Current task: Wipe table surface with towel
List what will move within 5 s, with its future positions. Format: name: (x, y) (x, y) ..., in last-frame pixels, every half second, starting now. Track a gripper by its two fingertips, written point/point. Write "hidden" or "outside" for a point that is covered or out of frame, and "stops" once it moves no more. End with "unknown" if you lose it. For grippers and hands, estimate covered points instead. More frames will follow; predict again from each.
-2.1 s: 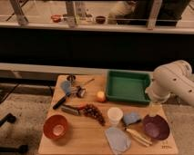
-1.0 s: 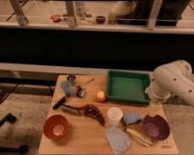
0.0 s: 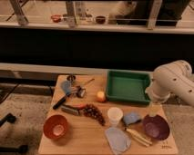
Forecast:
robot's right gripper: (151, 113)/(146, 91) (152, 115)/(146, 92) (152, 118)/(147, 95) (153, 124)/(146, 101) (152, 131)/(144, 106) (147, 139)/(138, 114) (143, 144)/(133, 119) (139, 148)/(128, 123) (134, 150)/(123, 126) (129, 153)/(117, 129) (125, 153)/(113, 131)

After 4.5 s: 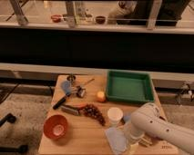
light blue towel: (118, 140) (118, 140) (118, 140) (118, 140) (117, 141) (117, 143) (117, 144) (116, 143) (114, 143) (112, 143) (109, 142)
robot's right gripper: (129, 153)/(117, 129) (125, 153)/(113, 131) (123, 153)/(111, 130) (123, 152)/(111, 130) (124, 151)/(112, 129) (122, 149)/(113, 134) (119, 142)/(117, 139) (118, 141)/(117, 139) (117, 141)/(116, 140) (114, 140)/(113, 139) (111, 139)/(111, 138)

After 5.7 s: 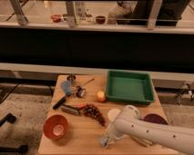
light blue towel: (105, 141) (105, 139) (107, 135) (111, 131) (113, 131) (113, 132) (109, 136) (105, 138) (105, 139) (104, 140) (102, 139)
white cup: (115, 117) (115, 117) (116, 115) (118, 113) (119, 112) (119, 113) (119, 113) (119, 113) (119, 113) (119, 113) hidden
robot's right gripper: (108, 139)/(107, 137) (107, 136)/(106, 135) (109, 132)/(108, 131) (115, 129)/(114, 128) (116, 130)/(116, 128) (116, 130)/(116, 129) (113, 137)/(112, 135) (108, 134)/(107, 133) (108, 137)/(107, 135) (107, 138)/(106, 136) (105, 138)/(104, 137)

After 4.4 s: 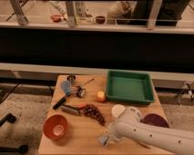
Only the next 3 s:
light blue towel: (104, 140) (102, 139) (100, 138) (98, 137) (99, 132) (102, 129) (106, 126)
robot's right gripper: (107, 137)/(107, 136) (105, 138)/(104, 137) (102, 137)/(102, 135) (101, 134)/(100, 133) (101, 129)/(101, 128) (104, 126)/(103, 125) (109, 125)/(109, 124)

